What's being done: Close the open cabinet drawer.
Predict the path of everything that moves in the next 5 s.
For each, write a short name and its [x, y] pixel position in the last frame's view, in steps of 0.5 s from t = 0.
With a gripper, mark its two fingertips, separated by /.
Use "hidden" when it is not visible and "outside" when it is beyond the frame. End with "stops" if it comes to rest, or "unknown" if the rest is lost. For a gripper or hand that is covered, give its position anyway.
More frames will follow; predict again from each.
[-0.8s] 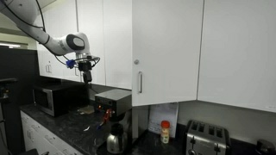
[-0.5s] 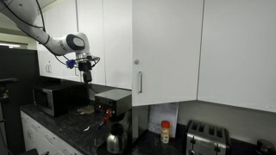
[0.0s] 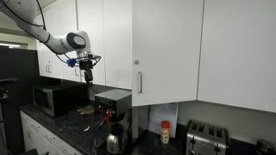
gripper: [92, 86]/[89, 86] [97, 79]/[95, 79] [102, 72]/[100, 72] [109, 66]/[107, 68] [117, 62]/[114, 65] [119, 54]/[117, 60] [122, 48]/[121, 55] [128, 43]/[127, 51] [132, 42]/[129, 50] [134, 45]/[130, 51] [134, 48]/[129, 53]

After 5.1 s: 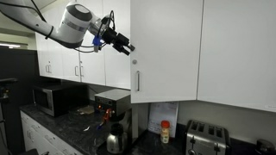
white cabinet door with metal handle: [165, 50] [165, 49] [166, 49] [167, 49] [168, 48] [169, 48] [170, 48] stops
gripper: [133, 49]/[129, 54] [132, 53]/[127, 57] [129, 56]/[123, 59] [126, 58]/[120, 61] [125, 59]/[118, 62] [125, 63]/[118, 65] [117, 73]/[110, 74] [107, 75]/[99, 76] [98, 77]/[90, 76] [92, 75]/[84, 75] [91, 75]/[84, 74]

